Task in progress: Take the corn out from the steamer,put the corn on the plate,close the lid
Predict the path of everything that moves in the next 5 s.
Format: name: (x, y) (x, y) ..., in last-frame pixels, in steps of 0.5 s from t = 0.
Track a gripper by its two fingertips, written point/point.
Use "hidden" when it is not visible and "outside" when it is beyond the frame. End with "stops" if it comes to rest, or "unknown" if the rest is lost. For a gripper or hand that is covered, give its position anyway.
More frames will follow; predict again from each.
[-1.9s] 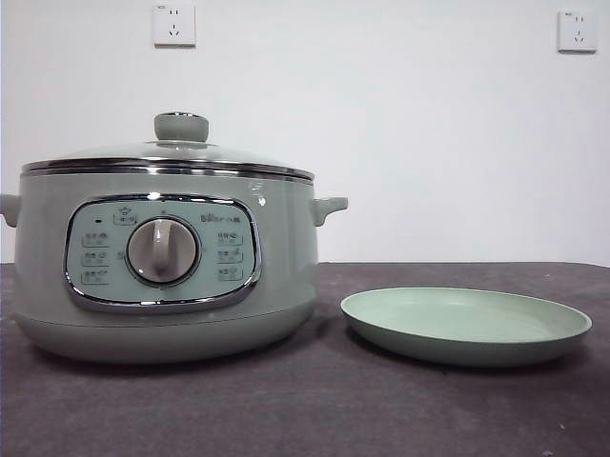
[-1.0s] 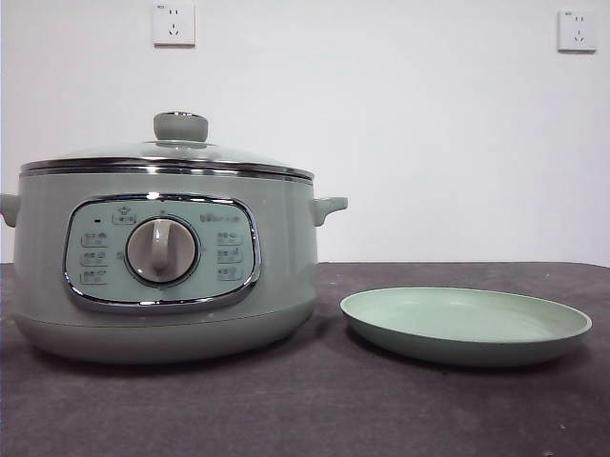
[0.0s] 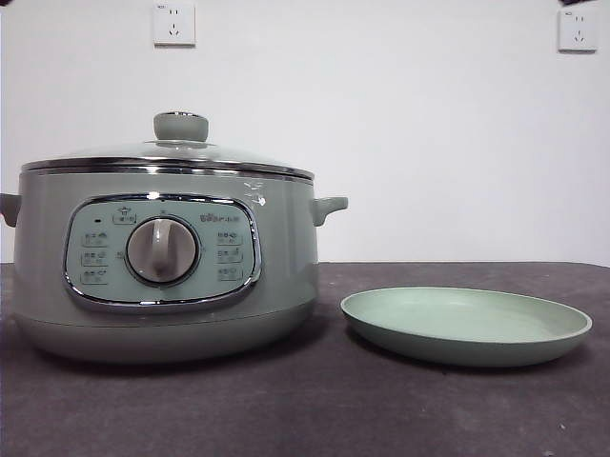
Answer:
glass steamer lid: (168, 155) (168, 155) (168, 155) (168, 155) (168, 155) (168, 155) (151, 108) hidden hidden hidden hidden
left gripper: (8, 3)/(52, 0) (43, 44)/(90, 10) (92, 71)/(142, 26) (149, 107)/(201, 84) (168, 138)/(218, 127) (171, 139)/(211, 132) (150, 79)/(188, 78) outside outside outside outside
right gripper: (519, 0)/(562, 3) (524, 7)/(569, 46) (526, 11)/(574, 73) (527, 14)/(575, 76) (528, 15)/(576, 78) (528, 15)/(576, 78) (493, 7)/(538, 70) (380, 13)/(430, 69) (196, 87)/(266, 123) (186, 178)/(235, 190) (279, 156)/(312, 148)

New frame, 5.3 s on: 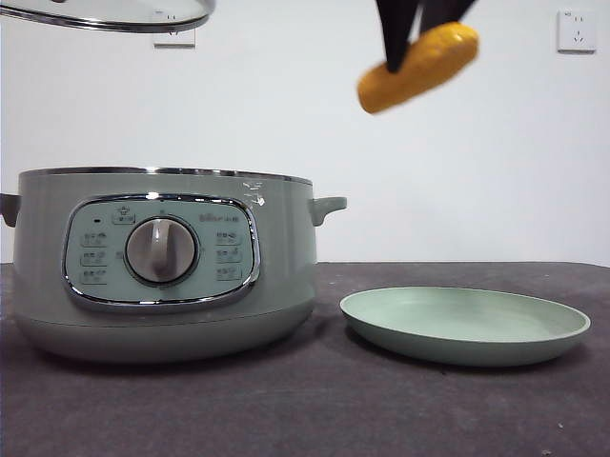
glass steamer lid: (84, 4) (88, 3) (89, 5) (92, 9) (119, 48) (146, 98) (169, 144) (171, 156) stops
yellow corn cob: (418, 68) (446, 188) (454, 304) (462, 314) stops
left gripper: outside outside outside outside outside (144, 67)/(185, 67) (171, 129)/(211, 125) (173, 139)/(212, 135) (167, 142)/(217, 131) (116, 51)/(175, 31) outside
right gripper: (394, 71)/(423, 55) (422, 192)/(450, 176) (429, 308)/(459, 292) (429, 300)/(475, 285) (425, 184)/(488, 182) (469, 125)/(534, 123) (518, 89)/(585, 85) (522, 89)/(590, 85) (521, 89)/(589, 85) (531, 76)/(588, 74) (587, 72)/(608, 69)

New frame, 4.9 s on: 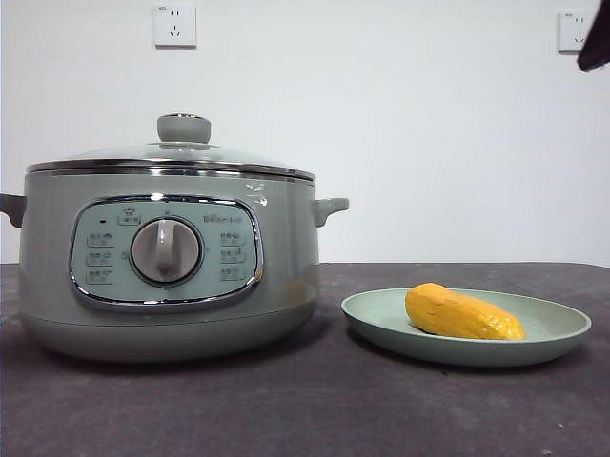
right gripper: (582, 70)/(608, 67) (606, 79)/(608, 76) (607, 81)/(608, 78) (607, 82)/(608, 79) (606, 81)/(608, 78) (607, 81)/(608, 78) (607, 81)/(608, 79) outside outside outside outside

